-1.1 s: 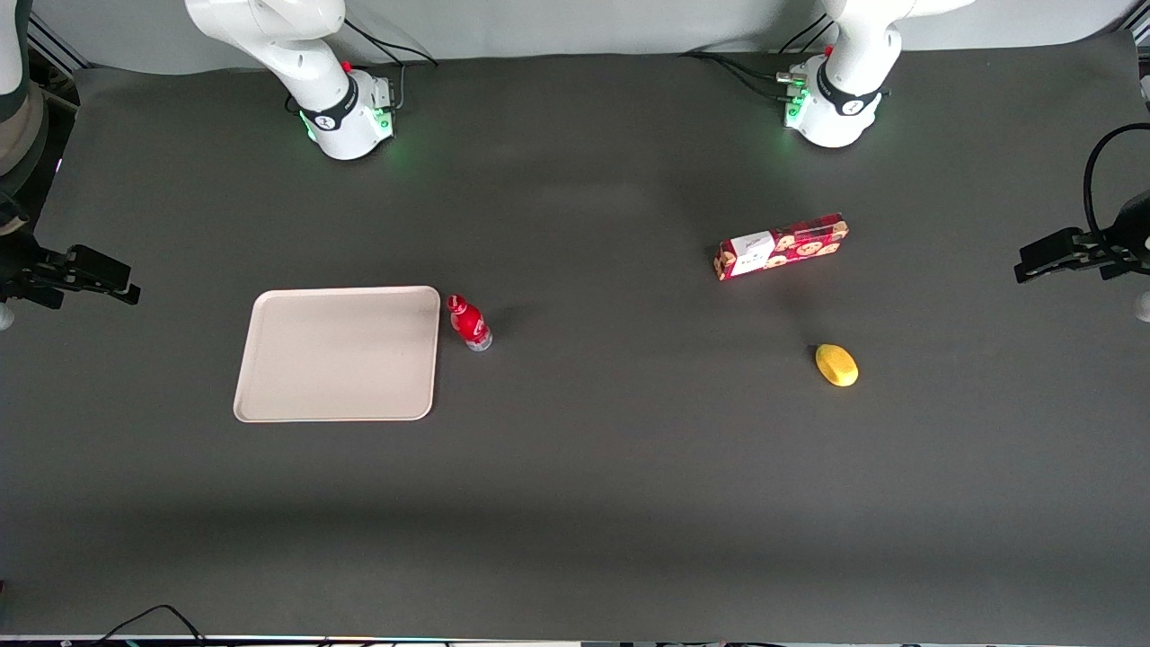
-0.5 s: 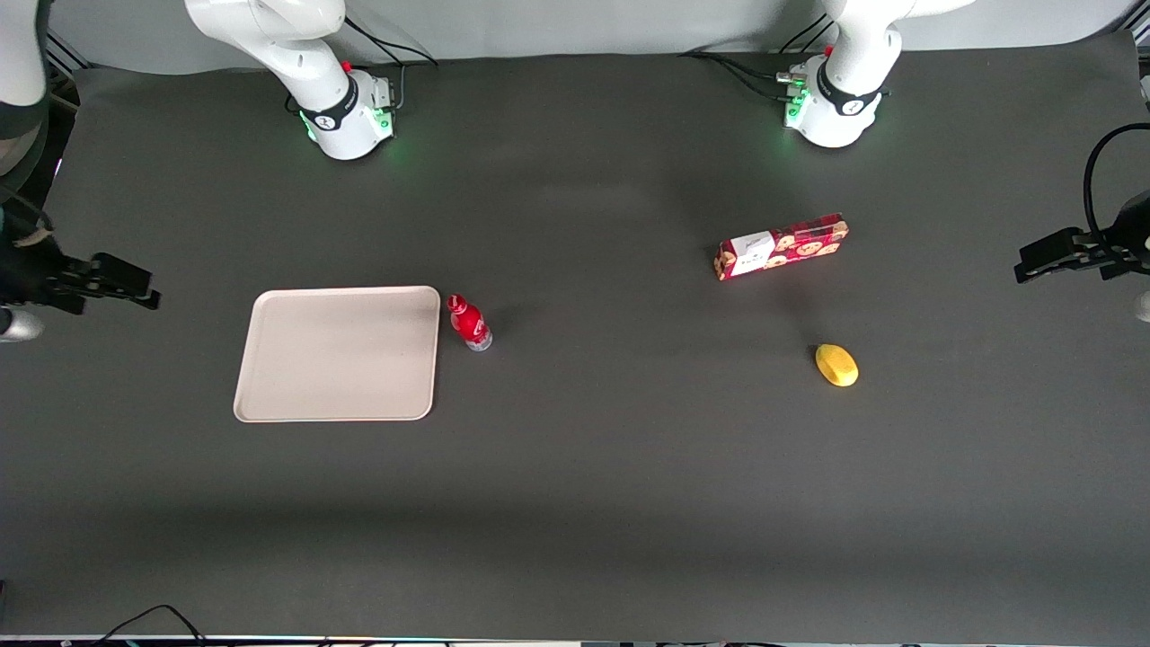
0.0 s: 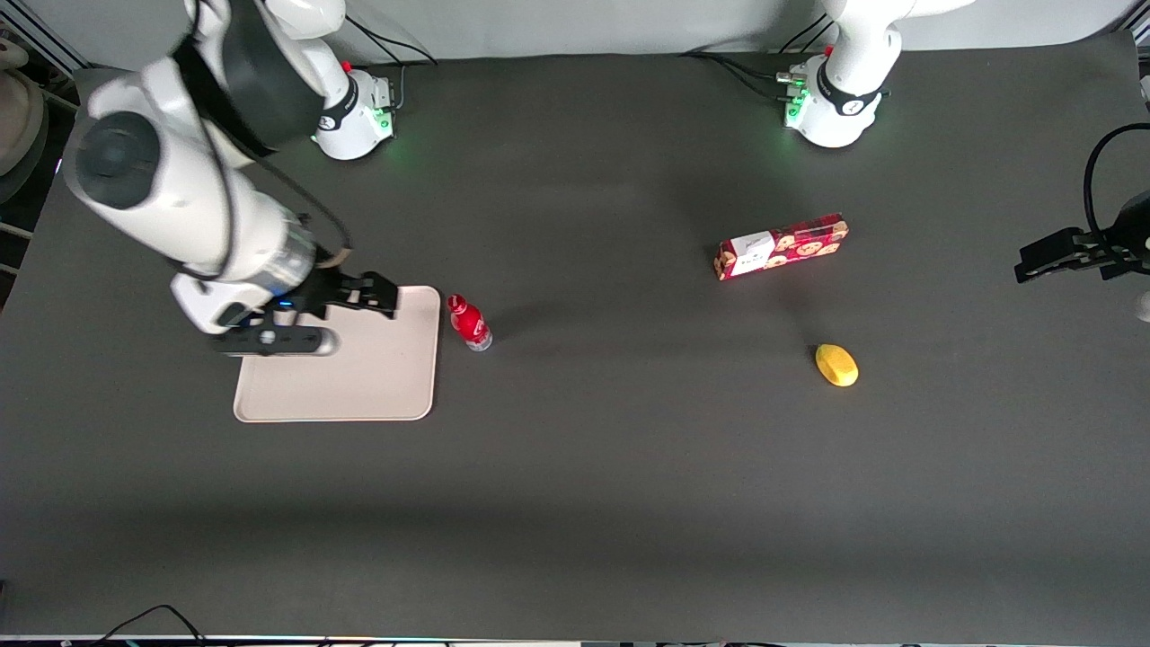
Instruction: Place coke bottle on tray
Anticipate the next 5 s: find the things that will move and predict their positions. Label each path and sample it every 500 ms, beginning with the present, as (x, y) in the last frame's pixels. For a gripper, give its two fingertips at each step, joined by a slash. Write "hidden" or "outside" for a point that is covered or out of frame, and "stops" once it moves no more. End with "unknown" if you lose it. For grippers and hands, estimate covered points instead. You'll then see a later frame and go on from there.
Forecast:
red coke bottle: (469, 323) (469, 323) (469, 323) (469, 323) (469, 323) (469, 323) (465, 325) (412, 327) (326, 330) (240, 334) (242, 340)
gripper: (327, 313)/(390, 312) (425, 316)/(482, 316) (433, 308)/(485, 306) (432, 304)/(483, 302) (434, 305)/(483, 303) (442, 310)/(474, 309) (451, 312)/(468, 312) (412, 307)/(432, 307) (244, 329)/(266, 325) (181, 324)/(200, 319) (209, 331)/(227, 326)

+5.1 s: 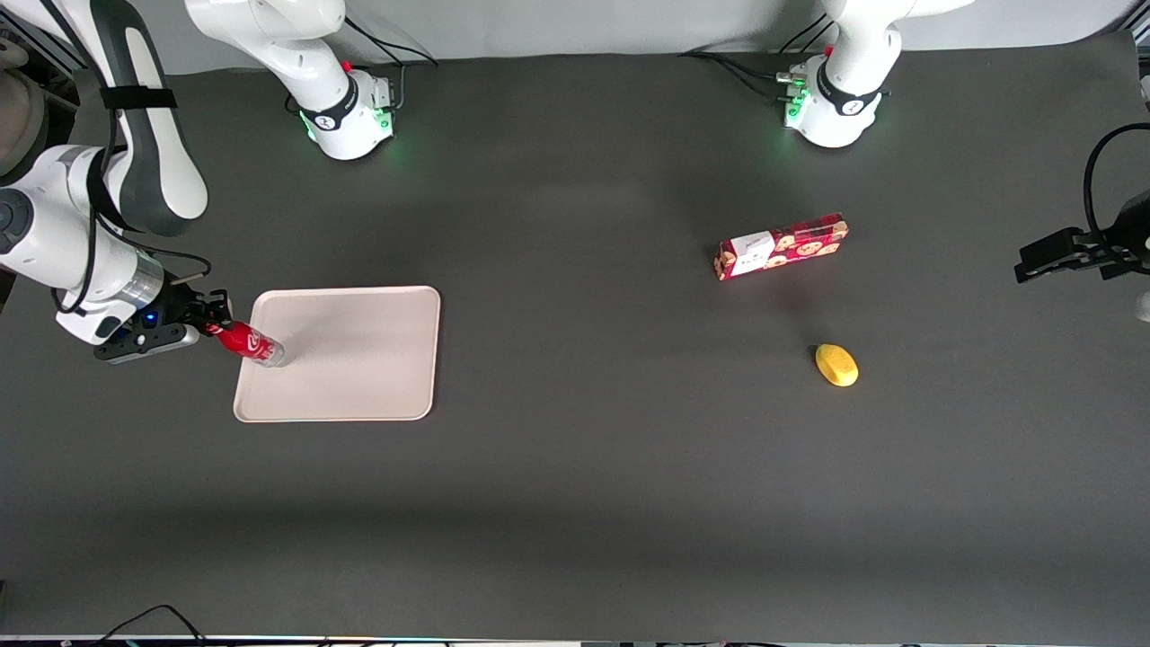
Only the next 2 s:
gripper: (212, 332)/(229, 328) (219, 337)/(236, 333) (204, 342)/(245, 331) (161, 349)/(220, 339) (114, 326)/(184, 319)

